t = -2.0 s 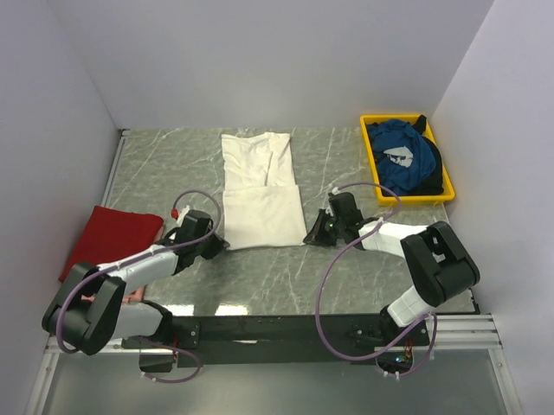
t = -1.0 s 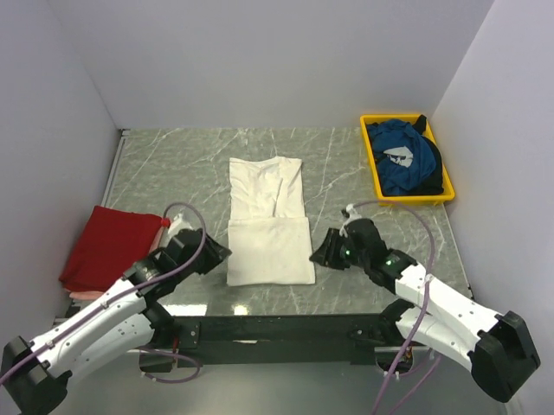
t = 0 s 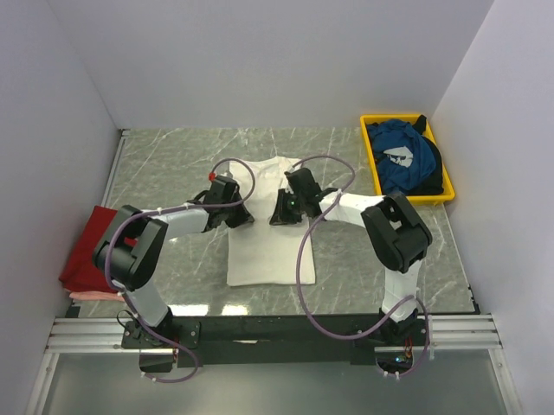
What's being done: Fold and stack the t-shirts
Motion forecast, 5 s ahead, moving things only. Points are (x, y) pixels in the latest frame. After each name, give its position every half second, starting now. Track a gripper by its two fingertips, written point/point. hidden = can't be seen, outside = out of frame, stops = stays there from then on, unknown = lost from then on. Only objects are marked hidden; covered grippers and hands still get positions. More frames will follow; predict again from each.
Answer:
robot's left gripper: (253, 219)/(253, 219) (250, 219)/(250, 219) (245, 220)/(245, 220) (240, 215)/(240, 215) (232, 224)/(232, 224) (223, 223)/(231, 218) (212, 269)/(224, 260) (224, 286)/(232, 280) (228, 285)/(231, 282) (229, 284)/(229, 284) (231, 270)/(231, 270)
robot's right gripper: (271, 222)/(273, 222) (284, 219)/(286, 219) (298, 221)/(299, 221) (300, 222)/(302, 223) (300, 222)/(302, 223) (304, 216)/(309, 218) (316, 273)/(323, 275) (309, 280)/(317, 282) (308, 278)/(313, 280) (312, 279)/(312, 279) (319, 277)/(319, 277)

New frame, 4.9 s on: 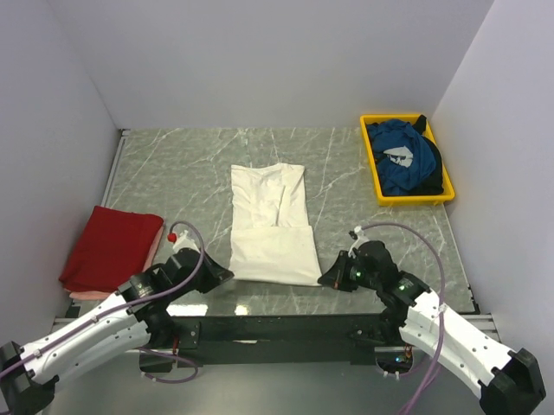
white t-shirt: (272, 227) (269, 209) (267, 198) (267, 191) (267, 189) (267, 189) (267, 189) (264, 187) (259, 186) (203, 187) (162, 193)
robot's left gripper: (231, 274)/(231, 274) (223, 226)/(223, 226) (226, 173)/(226, 173) (233, 155)/(233, 155) (215, 167)/(232, 153) (223, 187)/(239, 176) (227, 187)/(243, 178) (233, 186)/(241, 182) (233, 187)/(233, 187) (167, 182)/(167, 182) (129, 180)/(129, 180)
robot's right gripper: (319, 280)/(319, 280) (315, 229)/(315, 229) (312, 176)/(312, 176) (307, 160)/(307, 160) (311, 168)/(320, 173) (295, 189)/(306, 193) (304, 197)/(304, 197) (305, 183)/(307, 184) (306, 181)/(317, 185) (305, 186)/(317, 189) (294, 191)/(306, 194)

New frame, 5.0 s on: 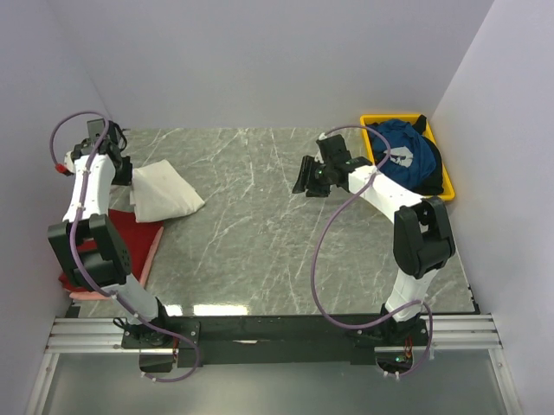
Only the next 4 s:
white t-shirt: (162, 193) (138, 200) (130, 200) (122, 203) (123, 220) (114, 236) (111, 241) stops
robot's left gripper: (129, 180)/(129, 180) (108, 174)/(108, 174) (99, 172)/(99, 172) (86, 171)/(86, 171) (86, 202)/(86, 202) (92, 271)/(90, 236) (97, 259)/(99, 225) (167, 235)/(184, 209) (237, 230)/(263, 218)
robot's right gripper: (294, 191)/(306, 194) (291, 189)/(303, 192) (290, 189)/(302, 192) (288, 189)/(301, 192) (283, 192)/(296, 194) (278, 212)/(291, 212) (283, 213)/(296, 213) (284, 212)/(304, 212) (302, 219)/(325, 220)

